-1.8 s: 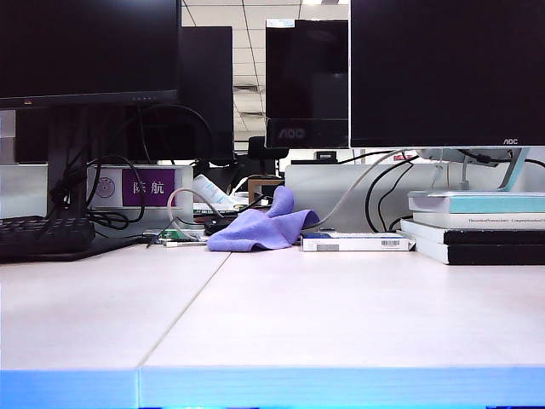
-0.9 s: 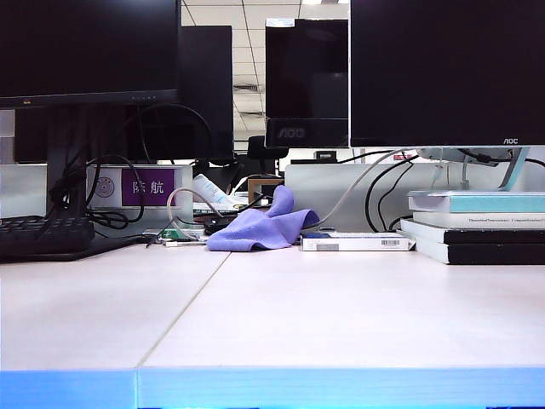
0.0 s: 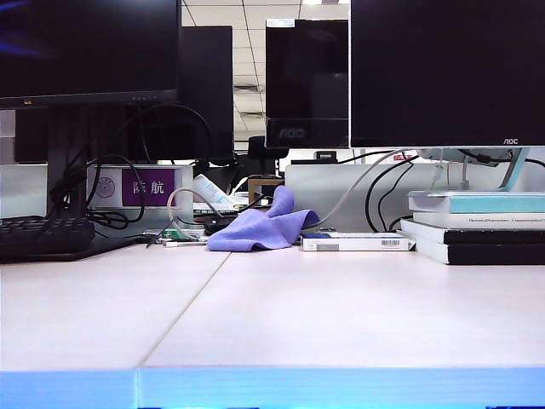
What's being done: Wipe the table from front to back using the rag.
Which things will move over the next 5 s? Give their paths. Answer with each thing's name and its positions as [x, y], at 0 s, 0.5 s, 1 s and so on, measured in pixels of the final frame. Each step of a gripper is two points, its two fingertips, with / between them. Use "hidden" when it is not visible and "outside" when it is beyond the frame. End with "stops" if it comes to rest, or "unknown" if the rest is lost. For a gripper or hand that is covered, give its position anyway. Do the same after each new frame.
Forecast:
robot's left gripper: [44, 57]/[45, 56] [162, 106]/[188, 99] [218, 139]/[226, 137] [245, 175]/[261, 173] [252, 202]/[266, 201] [253, 199]/[270, 197] [248, 237]/[267, 235] [254, 245]/[256, 245] [254, 247]/[256, 247] [256, 248]/[257, 248] [249, 251]/[250, 251]

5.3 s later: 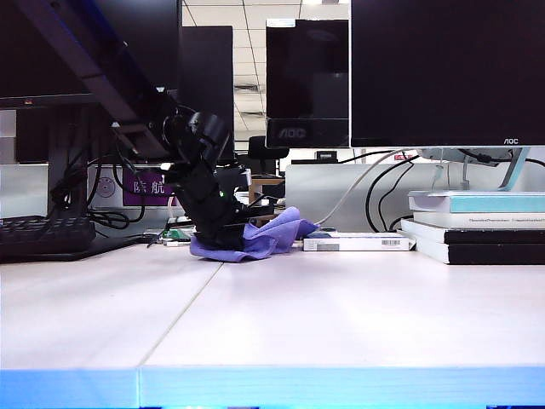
purple rag: [254, 239] [259, 244] [252, 250] [247, 258] [238, 269] [229, 284] [213, 299] [207, 302] [214, 301] [214, 306] [214, 307]
robot's left gripper: [244, 253]/[245, 253] [257, 252]/[258, 252] [238, 262]/[239, 261] [237, 273]/[239, 273] [231, 282]/[233, 282] [220, 303]/[223, 303] [200, 319]/[202, 319] [195, 321]/[198, 320] [232, 189]/[259, 181] [181, 15]/[183, 14] [16, 36]/[17, 35]

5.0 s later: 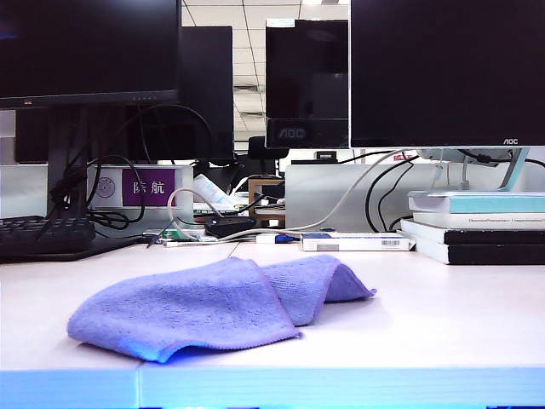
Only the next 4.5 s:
robot's left gripper: [8, 37]/[10, 36] outside outside outside stops

